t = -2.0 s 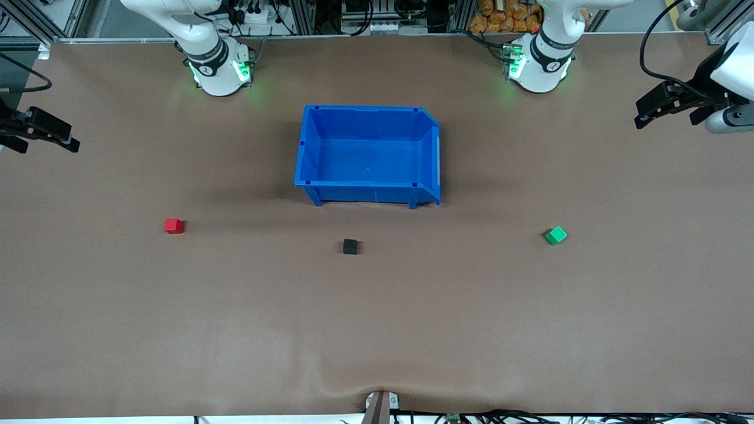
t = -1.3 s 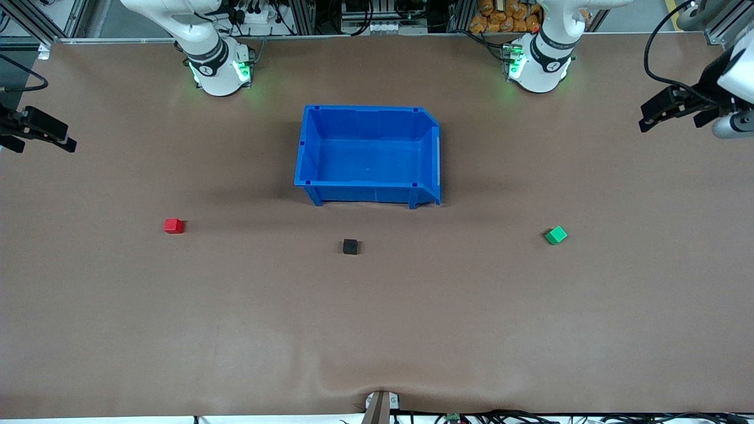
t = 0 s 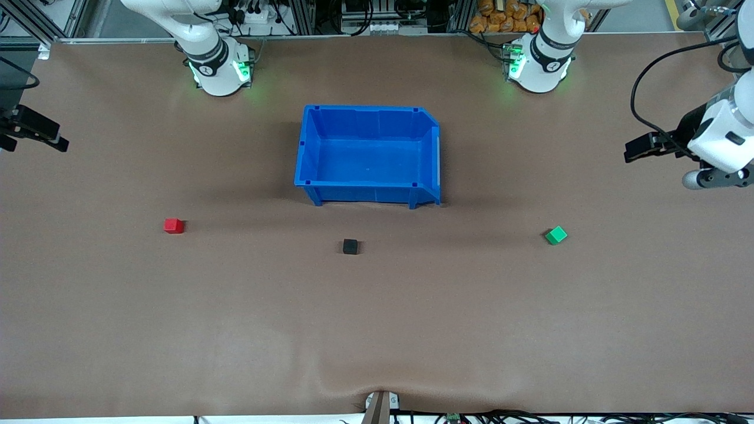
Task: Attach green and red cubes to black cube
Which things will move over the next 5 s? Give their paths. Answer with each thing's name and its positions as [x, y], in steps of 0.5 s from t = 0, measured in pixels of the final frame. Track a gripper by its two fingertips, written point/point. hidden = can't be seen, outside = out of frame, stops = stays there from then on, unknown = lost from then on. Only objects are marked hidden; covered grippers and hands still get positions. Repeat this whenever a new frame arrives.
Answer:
robot's left gripper: [631, 161]/[678, 156] [625, 173]/[670, 168] [618, 186]/[662, 182] [613, 198]/[655, 192] [604, 203]/[644, 198] [589, 211]/[625, 206] [566, 238]/[596, 227] [567, 246]/[590, 229] [559, 246]/[580, 227] [557, 248]/[578, 228] [554, 248]/[573, 230]
robot's right gripper: [18, 147]/[66, 148] [13, 147]/[61, 148] [21, 151]/[69, 151] [84, 198]/[126, 196] [90, 216]/[125, 218] [123, 228]/[157, 228] [137, 231]/[168, 229] [154, 224]/[183, 222] [153, 229]/[182, 228] [158, 224]/[187, 222] [166, 223]/[180, 222]

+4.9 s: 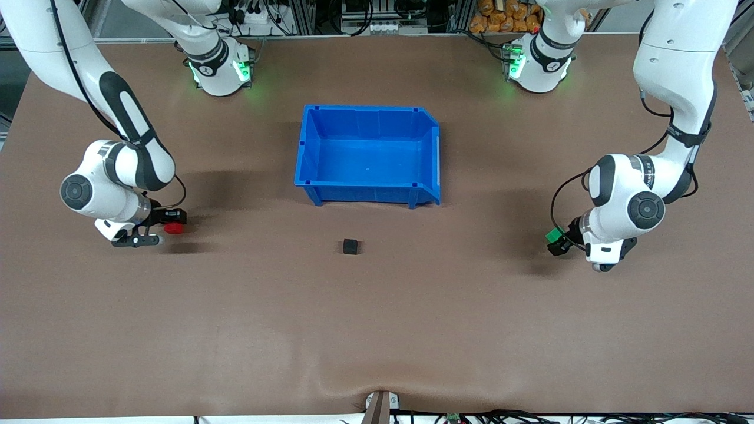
red cube: [174, 226] [173, 228] [173, 236] [190, 249] hidden hidden hidden hidden hidden hidden hidden
green cube: [556, 236] [556, 236] [556, 236] [555, 238] [557, 246] [560, 252] [547, 253] [522, 251] [486, 247] [458, 244] [454, 245]
robot's left gripper: [554, 248]/[573, 229] [554, 247]/[570, 232] [555, 246]/[567, 234] [556, 245]/[565, 236] [558, 254]/[567, 245] [568, 261]/[576, 251] [553, 263]/[560, 251] [524, 262]/[530, 249] [489, 256]/[493, 243] [461, 251]/[465, 238] [460, 253]/[464, 240]
robot's right gripper: [165, 221]/[183, 220] [164, 226]/[177, 225] [163, 236]/[176, 233] [178, 253]/[189, 242] [222, 264]/[227, 250] [268, 272]/[271, 257] [292, 270]/[294, 256] [311, 264]/[313, 251] [326, 256]/[326, 243] [325, 255]/[326, 242] [331, 251]/[333, 237]

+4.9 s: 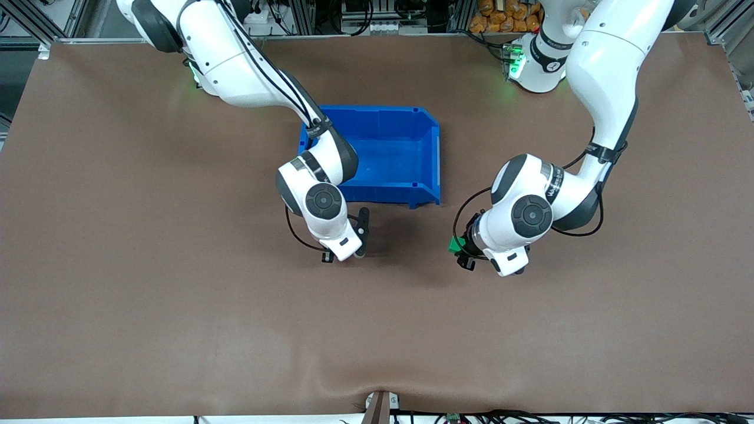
green cube: [456, 245] [448, 245] [421, 246] [394, 247] [370, 249] [366, 248] stops
robot's left gripper: [461, 252]/[464, 239] [452, 252]/[455, 239] [430, 255]/[432, 242] [390, 255]/[392, 242] [375, 255]/[378, 243] [370, 253]/[373, 241] [366, 254]/[369, 242] [366, 255]/[368, 243] [381, 258]/[385, 235] [426, 271]/[442, 240] [502, 252]/[537, 229]
robot's right gripper: [330, 251]/[332, 238] [330, 258]/[334, 229] [318, 266]/[324, 236] [276, 269]/[293, 238] [224, 268]/[254, 241] [142, 253]/[181, 231] [62, 197]/[108, 190] [49, 180]/[95, 180] [24, 164]/[71, 168] [26, 160]/[69, 163] [24, 136]/[67, 142]

